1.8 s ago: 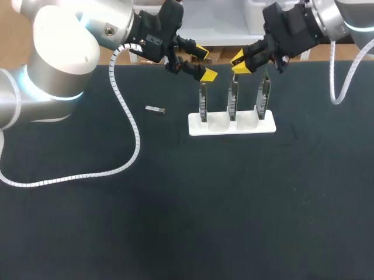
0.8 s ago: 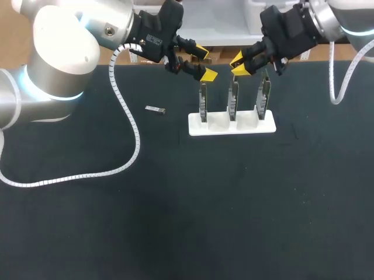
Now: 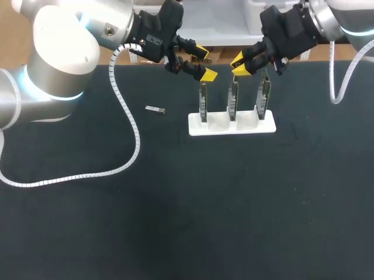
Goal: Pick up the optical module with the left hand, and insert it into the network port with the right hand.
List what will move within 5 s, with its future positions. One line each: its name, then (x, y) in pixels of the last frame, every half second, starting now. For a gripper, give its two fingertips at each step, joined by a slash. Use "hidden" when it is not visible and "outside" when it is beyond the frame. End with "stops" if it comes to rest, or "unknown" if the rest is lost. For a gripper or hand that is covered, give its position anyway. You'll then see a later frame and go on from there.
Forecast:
robot's right gripper: (234, 71)/(234, 66) (234, 72)/(233, 68) (235, 73)/(234, 68) (234, 72)/(233, 67) (234, 72)/(233, 67) (233, 71)/(232, 66) (234, 77)/(231, 60) (233, 72)/(229, 43) (234, 61)/(232, 49) (233, 55)/(233, 55) (233, 64)/(233, 64)

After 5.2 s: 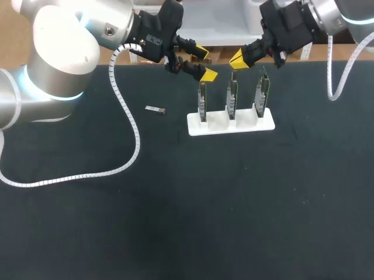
robot's right gripper: (232, 64)/(232, 64) (231, 65)/(231, 65) (232, 66)/(232, 66) (233, 71)/(233, 71) (234, 73)/(234, 73) (233, 74)/(233, 74) (233, 69)/(232, 64) (243, 73)/(236, 49) (256, 71)/(246, 46) (260, 69)/(252, 45) (262, 69)/(255, 45)

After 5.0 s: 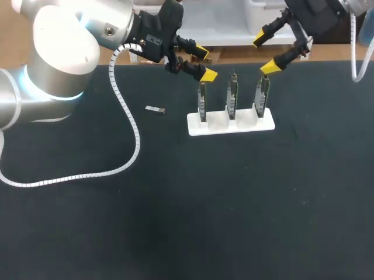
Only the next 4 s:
robot's left gripper: (206, 56)/(214, 76) (206, 56)/(214, 76) (206, 56)/(214, 76) (206, 56)/(214, 76) (206, 56)/(214, 76) (206, 56)/(214, 76) (206, 56)/(214, 76) (206, 56)/(214, 76) (200, 48)/(208, 70)
robot's right gripper: (262, 69)/(255, 45) (276, 65)/(269, 41) (287, 65)/(280, 42) (298, 67)/(287, 44) (297, 69)/(284, 47) (299, 69)/(288, 47) (294, 72)/(283, 49) stops

